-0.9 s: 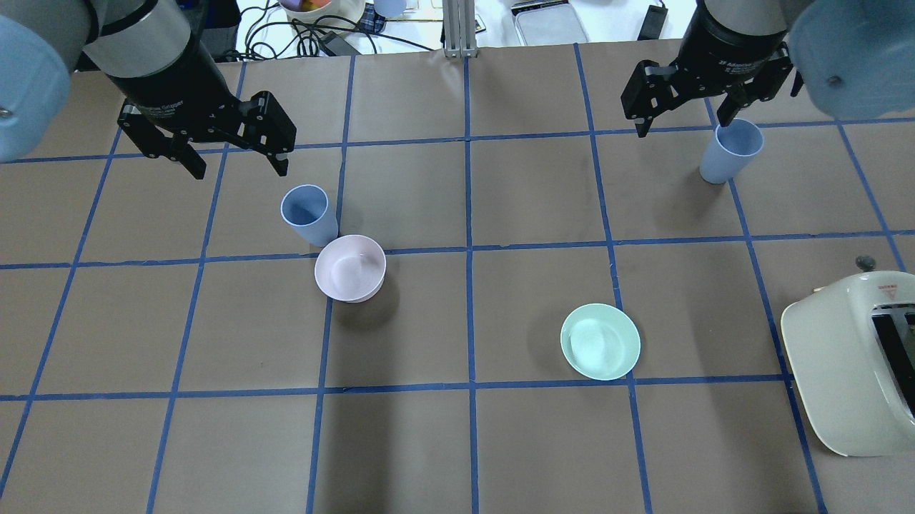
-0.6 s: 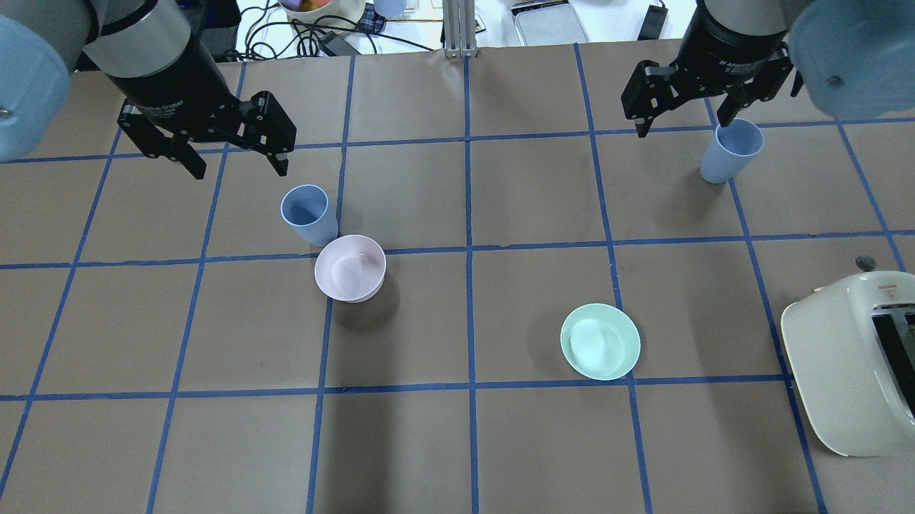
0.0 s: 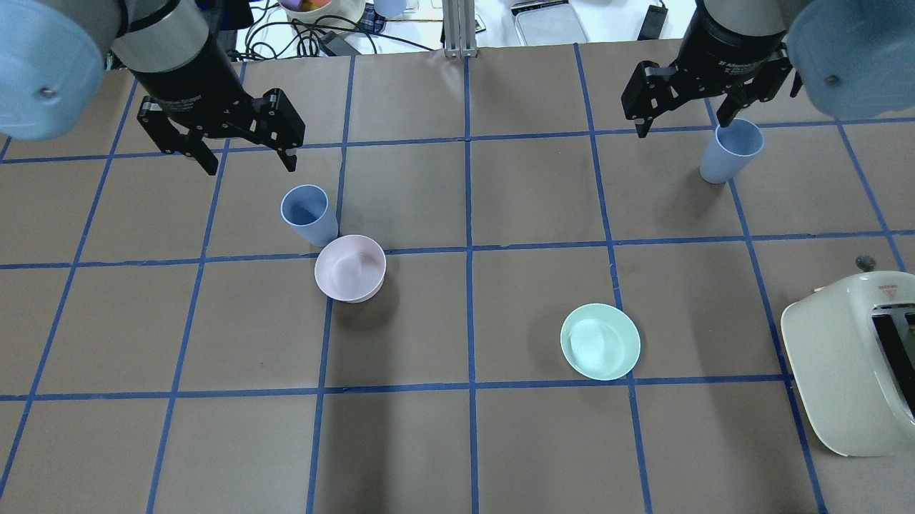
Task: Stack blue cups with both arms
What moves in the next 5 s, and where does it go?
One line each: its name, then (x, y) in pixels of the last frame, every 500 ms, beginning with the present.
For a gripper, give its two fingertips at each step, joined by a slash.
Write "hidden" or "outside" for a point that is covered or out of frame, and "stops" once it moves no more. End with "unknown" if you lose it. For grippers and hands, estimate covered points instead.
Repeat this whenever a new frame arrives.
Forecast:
blue cup: (309, 214) (309, 214) (309, 214) (316, 216) (368, 228) (420, 240) (442, 246) (466, 290) stops
blue cup: (731, 150) (731, 150) (731, 150) (731, 150) (731, 150) (731, 150) (731, 150) (729, 144) (736, 120) (663, 112) (529, 158)
robot's left gripper: (218, 168)/(290, 165) (269, 163)/(327, 160) (299, 200)/(347, 198) (322, 207)/(333, 207) (353, 175)/(355, 175) (438, 200)/(440, 199) (478, 268)/(480, 268) (483, 280)/(492, 280) (443, 234)/(494, 232) (325, 156)/(397, 151) (267, 169)/(339, 166)
robot's right gripper: (641, 132)/(716, 122) (646, 129)/(721, 120) (701, 106)/(772, 102) (761, 97)/(820, 91) (745, 113)/(796, 109) (735, 131)/(782, 128) (737, 143)/(766, 141) (753, 139)/(755, 139) (760, 114)/(763, 114) (690, 103)/(692, 103) (559, 153)/(562, 153)

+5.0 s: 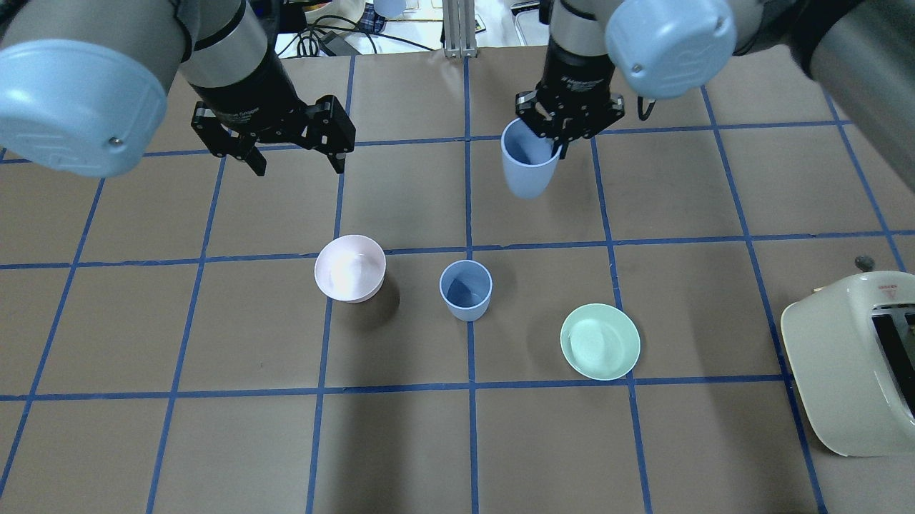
blue cup: (529, 158) (465, 219) (466, 233) (468, 248) (468, 256) (469, 264) (465, 277) stops
robot's left gripper: (267, 169)/(339, 166) (257, 170)/(330, 168) (256, 173)/(329, 170) (254, 176)/(327, 173) (253, 178)/(326, 175) (252, 178)/(326, 176) stops
robot's right gripper: (559, 153)/(562, 153) (490, 218)/(493, 219) (494, 235)/(497, 235) (496, 249)/(499, 250) (495, 255)/(498, 255) (495, 263)/(498, 263) (479, 262)/(501, 264) (494, 216)/(542, 219) (587, 126)/(654, 123) (622, 94)/(696, 87) (643, 98)/(718, 87)

